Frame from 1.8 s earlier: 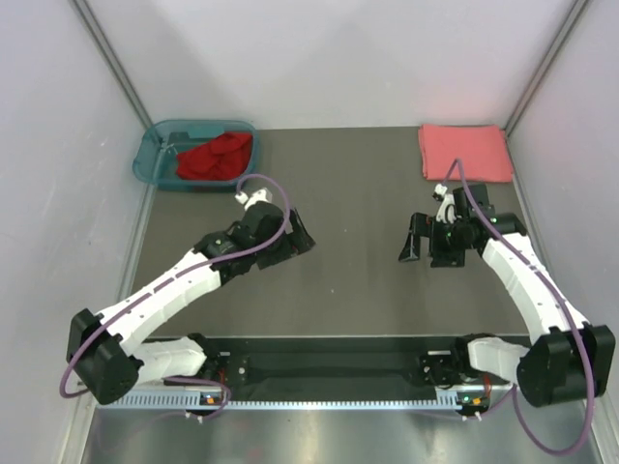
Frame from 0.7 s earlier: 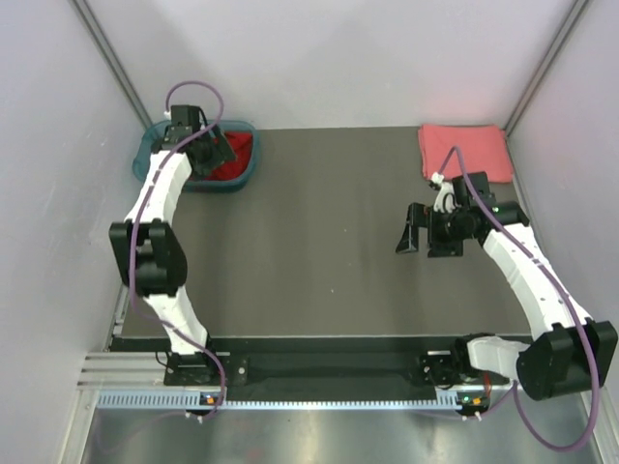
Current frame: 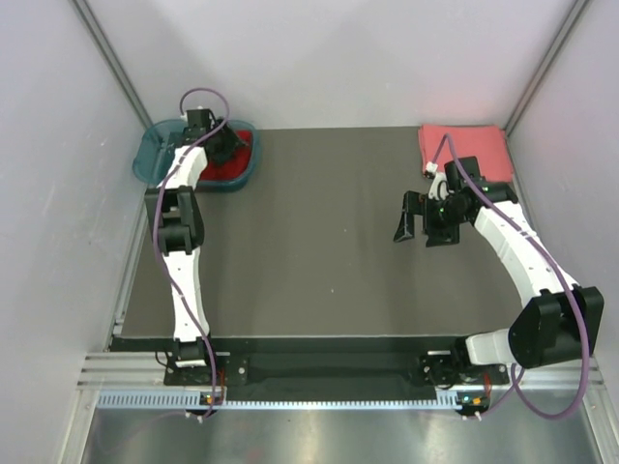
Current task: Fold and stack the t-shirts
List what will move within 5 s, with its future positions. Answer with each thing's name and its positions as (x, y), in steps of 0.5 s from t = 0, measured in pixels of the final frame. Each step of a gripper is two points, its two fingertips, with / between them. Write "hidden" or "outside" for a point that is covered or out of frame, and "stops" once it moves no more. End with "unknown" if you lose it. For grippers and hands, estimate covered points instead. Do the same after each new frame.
dark red t-shirt: (219, 158) (219, 140) (273, 181) (325, 227) (330, 232) (330, 232) (330, 232) (330, 232) (329, 232) (327, 171) (285, 130)
robot's left gripper: (232, 156)/(244, 144) (232, 116)/(232, 116) (245, 42)/(249, 39) (251, 215)/(278, 206) (260, 268)/(283, 255) (284, 205)/(303, 196) (291, 195)/(310, 189) (303, 197)/(311, 194) (310, 191)/(310, 191) (307, 143)/(307, 143) (211, 43)/(211, 43)
robot's right gripper: (396, 240)/(426, 244) (397, 239)/(427, 244) (392, 236)/(421, 241) (381, 250)/(410, 252) (370, 242)/(390, 242) (373, 178)/(389, 180) (370, 178)/(381, 179) (372, 186)/(379, 186) (370, 188)/(370, 188) (376, 141)/(376, 141) (506, 36)/(506, 36)

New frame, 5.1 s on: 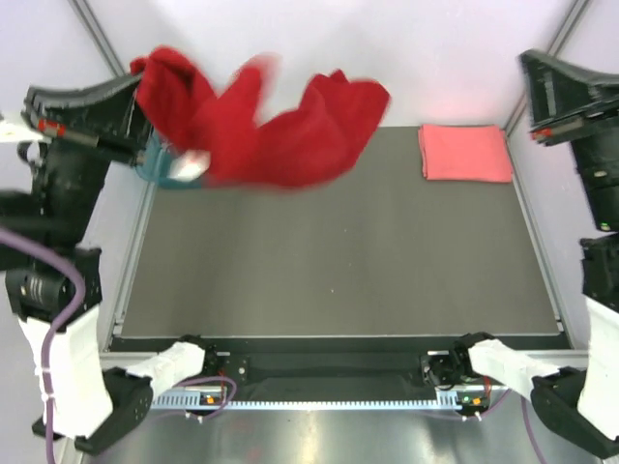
dark red t-shirt: (263, 127) (235, 200) (268, 213) (275, 226) (277, 230) (277, 230) (274, 228) (275, 213) (288, 190) (290, 205) (318, 223)
robot's left gripper: (166, 59)/(166, 59) (234, 91)/(234, 91) (271, 115)/(271, 115) (285, 141)/(285, 141) (285, 141)/(285, 141) (286, 140)/(286, 140) (283, 137)/(283, 137) (276, 137)/(276, 137) (226, 114)/(226, 114) (216, 111)/(217, 110) (224, 126)/(234, 127)
robot's right gripper: (521, 46)/(521, 46) (396, 93)/(407, 91) (331, 190)/(349, 183) (274, 220)/(288, 214) (278, 213)/(293, 207) (280, 205)/(289, 200) (271, 236)/(285, 227) (281, 209)/(281, 208) (335, 126)/(335, 126) (323, 111)/(323, 110) (340, 134)/(340, 134)

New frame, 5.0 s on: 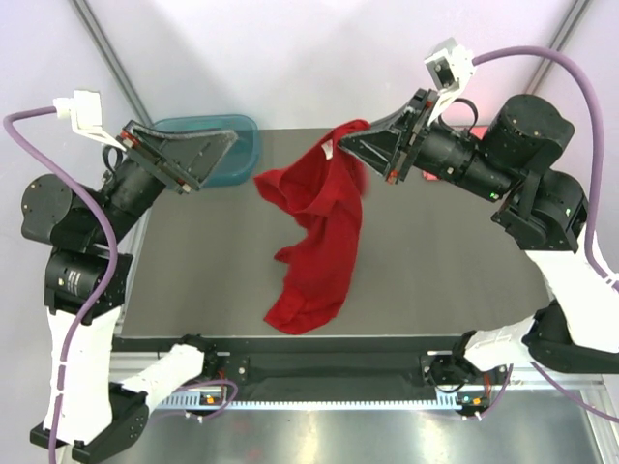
dark red t-shirt: (318, 223) (327, 232) (336, 241) (351, 251) (365, 260) (369, 261) (371, 260) (371, 259) stops
robot's left gripper: (224, 126)/(235, 127) (260, 157)/(280, 174) (278, 167)/(293, 179) (263, 214)/(283, 216) (294, 277)/(321, 278) (282, 310)/(308, 311) (285, 313)/(307, 312) (286, 313)/(306, 313) (280, 313)/(311, 312) (285, 313)/(311, 312) (298, 308)/(298, 308)
robot's right gripper: (340, 135)/(340, 134) (334, 149)/(334, 149) (330, 150)/(330, 150) (419, 133)/(419, 133) (430, 195)/(456, 202) (389, 227)/(409, 228) (377, 225)/(393, 223) (382, 228)/(391, 226) (390, 225)/(390, 225) (399, 205)/(401, 205) (378, 230)/(394, 226)

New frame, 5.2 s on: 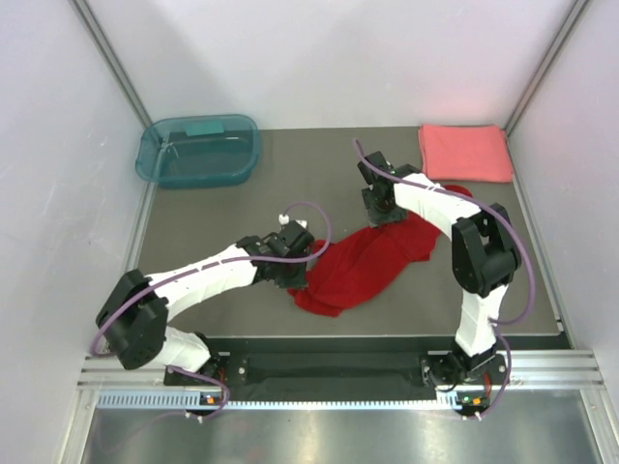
dark red t-shirt: (377, 253) (377, 251) (376, 251) (368, 248) (344, 242) (315, 245) stops
robot's left gripper: (302, 287)/(302, 287) (303, 275)/(303, 275) (302, 275)/(302, 275) (292, 257)/(292, 257) (266, 189)/(266, 189) (249, 191)/(278, 189) (232, 252)/(255, 247) (236, 274)/(256, 265) (240, 282)/(264, 272) (238, 266)/(266, 259) (253, 255)/(261, 253)
robot's right gripper: (380, 227)/(394, 223) (380, 228)/(388, 225) (392, 225)/(392, 225) (411, 194)/(411, 194) (394, 209)/(405, 208) (363, 232)/(384, 230) (307, 263)/(327, 254) (329, 265)/(333, 262) (347, 259)/(347, 259) (358, 249)/(373, 244) (328, 266)/(344, 259)

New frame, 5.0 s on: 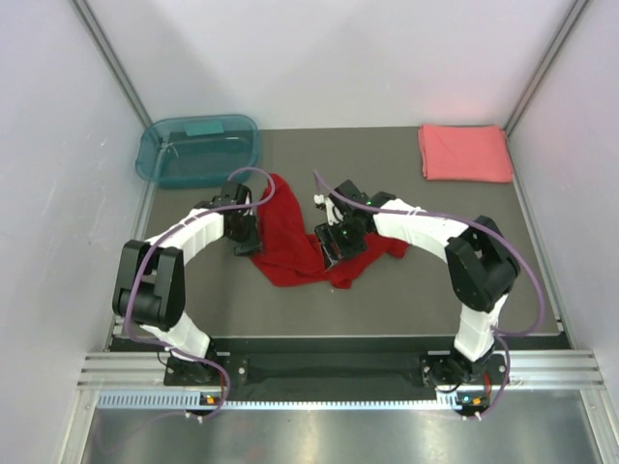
dark red t-shirt: (315, 246) (314, 241) (321, 234) (336, 214) (340, 176) (341, 165) (347, 213) (352, 257) stops
robot's left gripper: (254, 255)/(261, 253) (254, 248)/(254, 248) (241, 218)/(241, 218) (226, 177)/(226, 177) (213, 105)/(213, 105) (230, 167)/(230, 167) (267, 268)/(267, 268) (238, 243)/(265, 232) (248, 303)/(276, 295) (249, 309)/(265, 304) (251, 308)/(264, 304)
robot's right gripper: (327, 268)/(343, 260) (337, 266)/(337, 266) (381, 221)/(381, 221) (461, 139)/(461, 139) (446, 86)/(446, 86) (503, 136)/(503, 136) (441, 244)/(441, 244) (440, 245)/(440, 245) (433, 241)/(433, 241) stops

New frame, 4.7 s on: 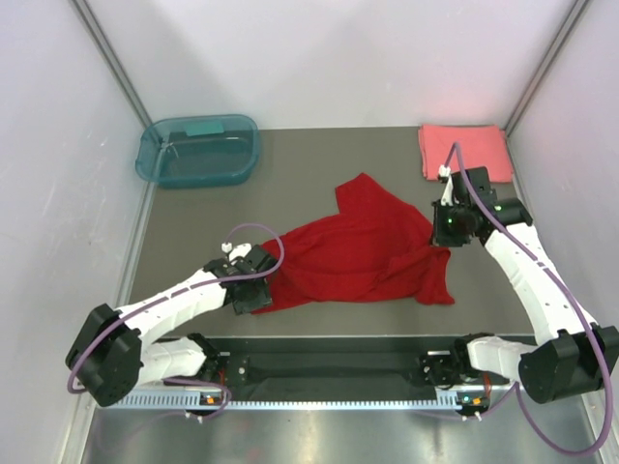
dark red t-shirt: (352, 257) (352, 257) (352, 257) (357, 259) (363, 268) (364, 268) (361, 264) (358, 260) stops
robot's left gripper: (250, 309)/(265, 304) (252, 309)/(262, 306) (258, 307)/(258, 307) (257, 288)/(257, 288) (265, 297)/(265, 297) (266, 295)/(266, 295) (255, 285)/(255, 285) stops
robot's right gripper: (432, 243)/(432, 243) (431, 245)/(431, 245) (416, 252)/(416, 252) (363, 333)/(368, 330) (381, 295)/(397, 294) (405, 309)/(423, 313) (391, 267)/(410, 270) (394, 251)/(415, 251) (371, 332)/(382, 327) (370, 323)/(382, 317) (371, 318)/(371, 317)

